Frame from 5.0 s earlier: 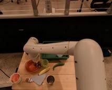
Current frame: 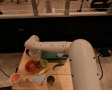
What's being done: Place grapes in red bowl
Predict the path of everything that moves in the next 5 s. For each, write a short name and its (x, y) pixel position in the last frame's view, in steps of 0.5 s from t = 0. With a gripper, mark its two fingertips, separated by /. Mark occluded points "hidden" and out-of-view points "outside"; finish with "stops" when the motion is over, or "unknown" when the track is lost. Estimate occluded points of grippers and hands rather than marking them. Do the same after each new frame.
bunch of dark grapes: (38, 64) (38, 64) (38, 64) (38, 64) (38, 64) (38, 64) (38, 64) (37, 64) (37, 63) (35, 65) (34, 65)
yellow banana: (44, 71) (44, 71) (44, 71) (44, 71) (44, 71) (44, 71) (44, 71) (44, 71) (43, 71) (41, 71) (41, 71)
robot's right gripper: (36, 62)/(35, 62) (36, 62)/(35, 62) (36, 62)/(35, 62) (36, 62)/(35, 62) (36, 62)/(35, 62) (37, 62)/(35, 62) (37, 62)/(35, 62) (37, 62)/(35, 62) (38, 61)/(29, 61) (40, 60)/(27, 60) (40, 60)/(27, 60)

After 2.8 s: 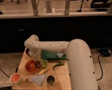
bunch of dark grapes: (38, 64) (38, 64) (37, 63) (35, 63) (34, 65) stops
yellow banana: (44, 71) (44, 71) (43, 71) (42, 71) (41, 71) stops
robot's right gripper: (37, 62)/(35, 62) (37, 62)/(36, 62) (38, 62)/(32, 62) (39, 60)/(27, 61) (40, 60)/(27, 60) stops

